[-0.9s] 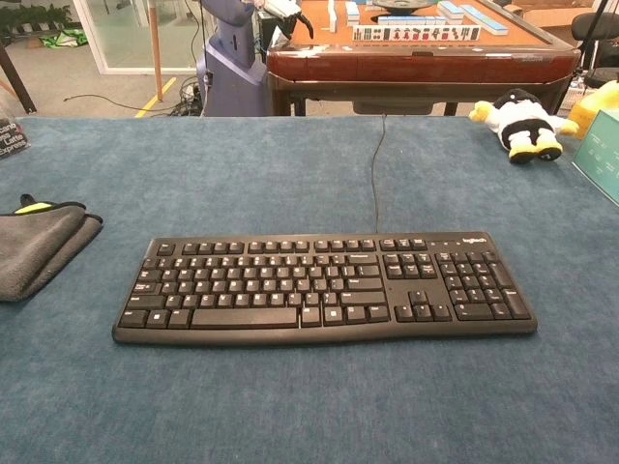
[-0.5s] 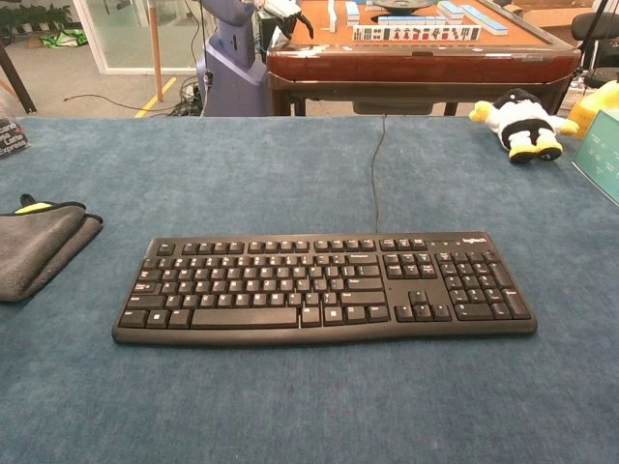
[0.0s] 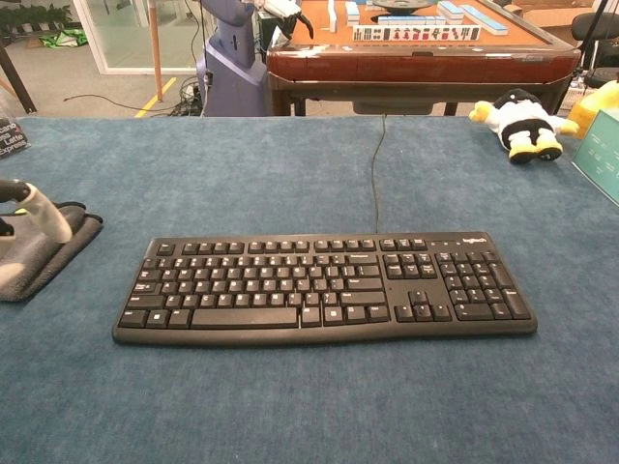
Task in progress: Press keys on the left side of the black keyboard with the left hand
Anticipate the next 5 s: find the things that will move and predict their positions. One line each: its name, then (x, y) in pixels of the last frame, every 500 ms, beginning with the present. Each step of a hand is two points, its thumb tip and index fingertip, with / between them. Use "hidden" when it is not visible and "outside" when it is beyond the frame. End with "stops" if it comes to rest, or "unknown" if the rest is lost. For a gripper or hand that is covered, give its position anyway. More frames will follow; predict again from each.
left robot hand: (21, 267)/(68, 239) (108, 301)/(175, 245) (163, 316)/(225, 259) (205, 314)/(258, 262) (209, 307)/(256, 260) (190, 301)/(236, 256) (175, 303)/(222, 261) (172, 308)/(220, 266) (176, 296)/(223, 252) (129, 275)/(181, 221) (5, 278)/(39, 256)

